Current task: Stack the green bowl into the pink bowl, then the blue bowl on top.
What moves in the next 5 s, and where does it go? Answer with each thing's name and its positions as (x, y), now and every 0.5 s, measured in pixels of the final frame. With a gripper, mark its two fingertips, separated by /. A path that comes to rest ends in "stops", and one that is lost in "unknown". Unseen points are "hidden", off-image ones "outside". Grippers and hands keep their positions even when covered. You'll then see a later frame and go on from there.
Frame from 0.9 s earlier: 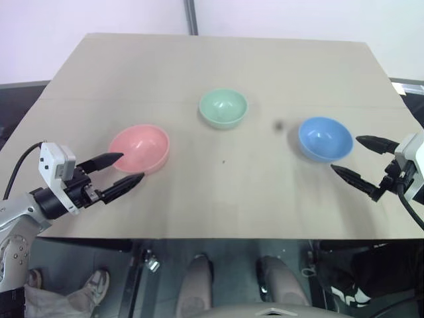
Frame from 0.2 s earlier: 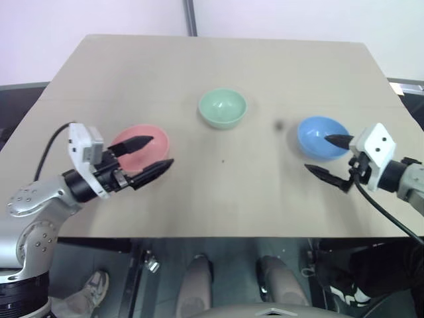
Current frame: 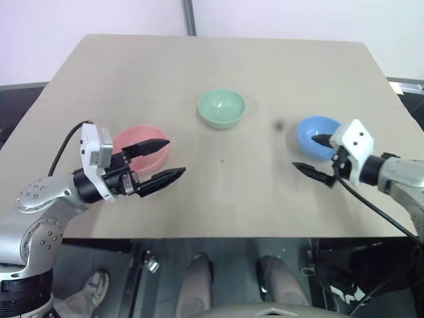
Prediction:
pink bowl: (139, 150) (139, 150) (139, 150) (139, 150) (139, 150) (152, 142) (216, 144) (215, 145) (218, 145) stops
green bowl: (223, 109) (223, 109) (223, 109) (223, 109) (223, 109) (223, 109) (223, 109) (223, 109) (225, 108) (227, 106) (226, 94)
left gripper: (170, 141)/(186, 168) (179, 146)/(189, 178) (178, 142)/(191, 172) (141, 136)/(171, 156) (147, 151)/(167, 167) (166, 153)/(176, 162) (216, 158)/(222, 174) (199, 132)/(207, 158) (208, 119)/(209, 141) (218, 106)/(212, 124) (221, 105)/(215, 114)
right gripper: (311, 138)/(292, 162) (306, 136)/(286, 157) (295, 127)/(275, 149) (269, 134)/(256, 164) (275, 136)/(263, 170) (280, 136)/(267, 172) (299, 136)/(280, 170) (297, 127)/(278, 155) (295, 127)/(276, 158) stops

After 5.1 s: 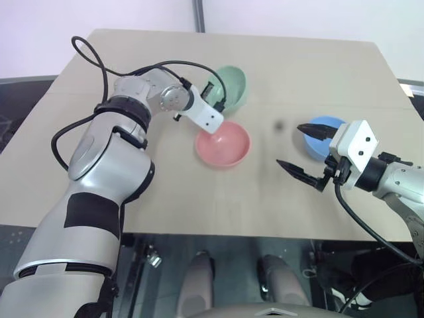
pink bowl: (221, 144) (221, 144) (234, 152) (236, 140) (225, 137) stops
green bowl: (226, 90) (229, 81) (243, 161) (242, 148) (227, 134) (227, 134) (227, 134) (227, 134) (227, 134) (226, 134) (224, 133)
blue bowl: (325, 139) (325, 139) (325, 139) (325, 139) (325, 139) (325, 139) (325, 139) (326, 138) (307, 115) (261, 95) (224, 127)
left gripper: (221, 107)/(216, 113) (210, 99)/(207, 105) (218, 142)/(203, 160) (208, 134)/(198, 154) (222, 138)/(215, 161) (226, 140)/(229, 164) (207, 144)/(218, 170) (187, 145)/(202, 175) (172, 153)/(186, 183) (159, 164)/(169, 194) (157, 166)/(168, 195)
right gripper: (297, 127)/(276, 160) (297, 125)/(277, 158) (303, 124)/(283, 156) (302, 125)/(283, 156) (303, 123)/(283, 154) (303, 123)/(284, 154) (315, 130)/(295, 155) (317, 138)/(302, 154) (294, 129)/(285, 137) (253, 111)/(246, 124) (219, 133)/(217, 151)

